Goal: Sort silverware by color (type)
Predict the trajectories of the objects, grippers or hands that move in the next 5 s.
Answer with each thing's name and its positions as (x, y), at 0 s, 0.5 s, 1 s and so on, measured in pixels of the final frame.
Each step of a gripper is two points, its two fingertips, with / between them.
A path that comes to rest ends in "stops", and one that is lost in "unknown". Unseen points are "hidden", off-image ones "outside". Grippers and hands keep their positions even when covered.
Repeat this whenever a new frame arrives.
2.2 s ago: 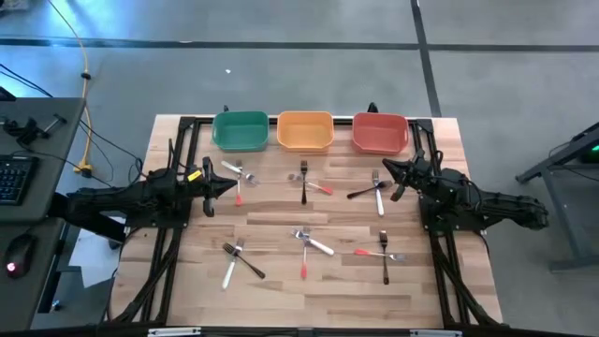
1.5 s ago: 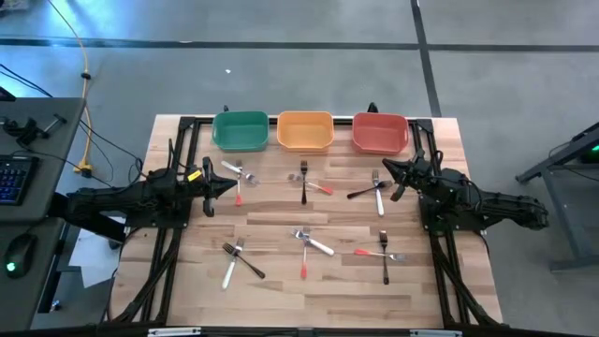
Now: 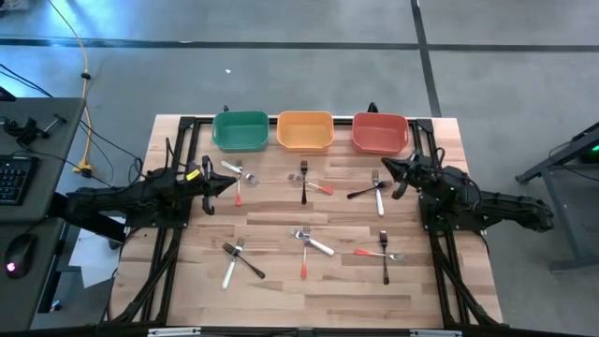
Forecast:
red-handled fork: (311, 184) (311, 184) (311, 184) (311, 184) (312, 184) (315, 183) (328, 174) (359, 148) (382, 136) (382, 137) (378, 140)
robot's right gripper: (381, 160)/(381, 160) (365, 169)/(367, 166) (328, 173)/(332, 169) (310, 184)/(313, 179) (313, 184)/(315, 181) (316, 184)/(316, 184) (323, 178)/(323, 178) (368, 138)/(368, 138) (390, 135)/(390, 135) (382, 135)/(382, 135) (381, 135)/(383, 131)

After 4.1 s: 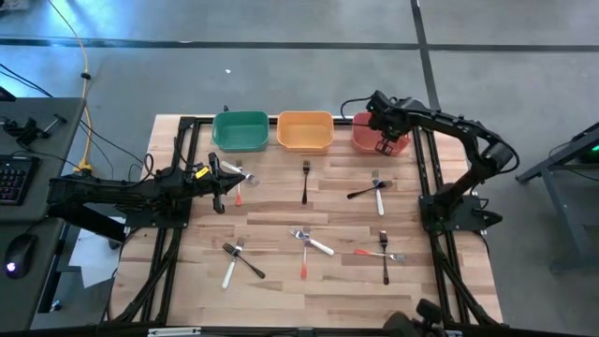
black fork: (243, 260) (243, 260) (243, 260) (243, 260) (243, 260) (243, 260) (243, 260) (243, 259) (251, 239) (245, 168) (243, 131)
robot's left gripper: (245, 177)/(245, 177) (245, 177)/(245, 177) (246, 179)/(246, 179) (249, 185)/(249, 185) (252, 215)/(252, 216) (246, 250)/(244, 256) (243, 257)/(241, 264) (242, 256)/(241, 258) (249, 239)/(249, 239) (248, 163)/(248, 164) (240, 130)/(240, 130)
robot's right gripper: (390, 135)/(390, 135) (382, 136)/(382, 136) (378, 135)/(379, 132) (336, 151)/(336, 151) (328, 180)/(328, 180) (327, 187)/(327, 187) (327, 188)/(327, 188) (327, 188)/(327, 188) (327, 187)/(327, 187) (325, 184)/(325, 184) (326, 174)/(326, 174)

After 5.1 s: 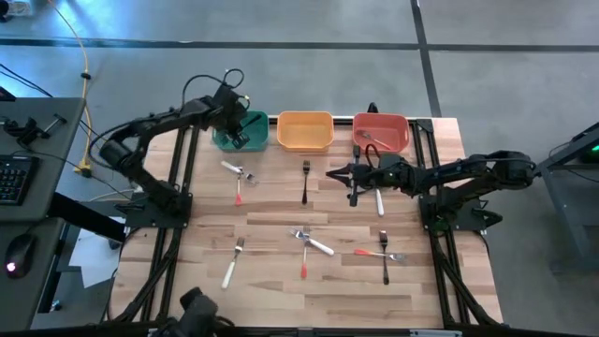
white-handled fork: (313, 242) (313, 242) (313, 242) (313, 242) (313, 242) (312, 242) (313, 239) (314, 207) (315, 169) (315, 130) (316, 134)
robot's left gripper: (240, 130)/(240, 130) (242, 132)/(243, 134) (259, 132)/(259, 132) (268, 157)/(268, 157) (266, 161)/(266, 161) stops
robot's right gripper: (326, 174)/(326, 174) (327, 169)/(327, 169) (327, 167)/(327, 167) (319, 204)/(320, 203) (313, 240)/(316, 234) (315, 242)/(318, 237) (318, 242)/(318, 241) (305, 234)/(305, 234) (308, 156)/(308, 156) (315, 132)/(315, 132) (317, 135)/(317, 135)

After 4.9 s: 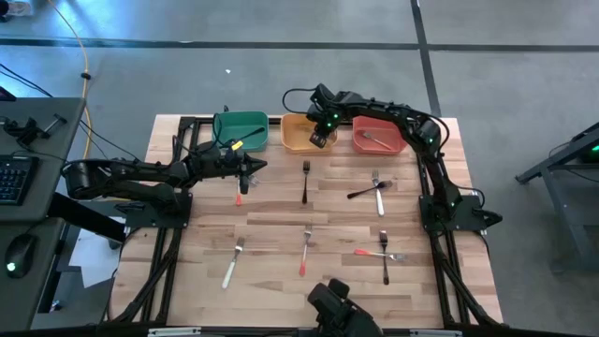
robot's left gripper: (267, 163)/(267, 163) (267, 164)/(267, 164) (267, 165)/(267, 165) (266, 166)/(266, 166) (267, 175)/(267, 175) (247, 174)/(247, 179) (246, 168)/(247, 177) (246, 174)/(246, 179) (250, 172)/(250, 172) (285, 143)/(285, 143) (312, 127)/(312, 128)
robot's right gripper: (317, 135)/(317, 135) (316, 134)/(318, 132) (305, 124)/(305, 124) (314, 140)/(314, 140) (333, 160)/(333, 160) stops

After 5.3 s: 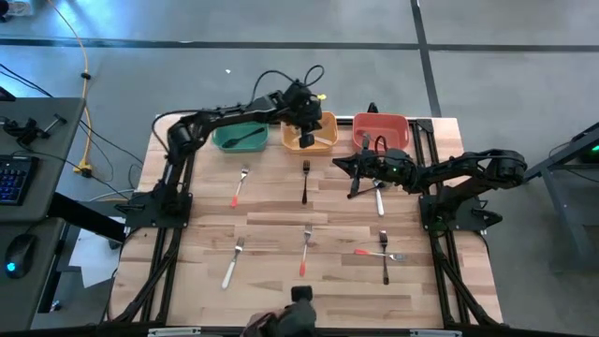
black fork: (370, 189) (370, 189) (370, 189) (370, 189) hidden (370, 189) (368, 188) (354, 184) (324, 176) (300, 166) (298, 163)
robot's left gripper: (320, 128)/(320, 128) (311, 130)/(311, 131) (311, 128)/(311, 128) (289, 140)/(289, 140) (280, 160)/(280, 160) (281, 160)/(281, 160) (281, 161)/(281, 161) (281, 165)/(281, 165) (281, 174)/(281, 175) (288, 158)/(288, 167) (299, 152)/(299, 160)
robot's right gripper: (332, 161)/(332, 161) (332, 162)/(332, 162) (334, 161)/(334, 161) (330, 180)/(330, 180) (367, 192)/(369, 187) (371, 190)/(372, 184) (372, 190)/(372, 187) (357, 186)/(357, 186) (327, 180)/(327, 180) (301, 167)/(301, 167) (299, 165)/(299, 165)

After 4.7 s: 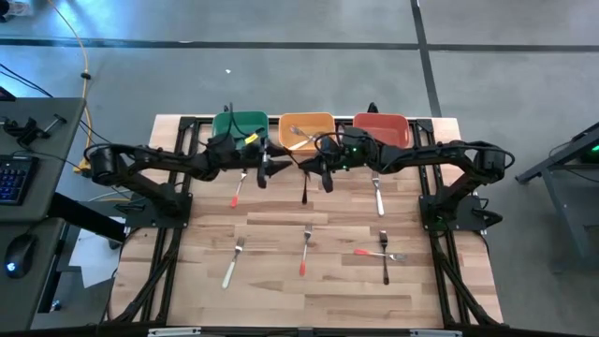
black fork: (298, 164) (298, 163) (275, 152) (253, 141) (239, 138) stops
red-handled fork: (379, 255) (379, 255) (379, 255) (379, 255) (379, 255) (379, 255) (379, 255) (379, 255) hidden (379, 255) (378, 225)
robot's left gripper: (293, 153)/(293, 163) (299, 153)/(299, 155) (298, 144)/(299, 145) (260, 121)/(260, 122) (245, 126)/(245, 127) (245, 120)/(247, 125) (264, 126)/(264, 126) (270, 153)/(270, 153) (275, 164)/(275, 164) stops
robot's right gripper: (299, 166)/(299, 166) (299, 164)/(299, 164) (300, 159)/(300, 155) (305, 157)/(306, 154) (307, 158)/(307, 158) (307, 158)/(307, 158) (333, 184)/(333, 184) (363, 233)/(366, 229) (378, 260)/(381, 253) (381, 258)/(382, 253) (377, 252)/(377, 252)

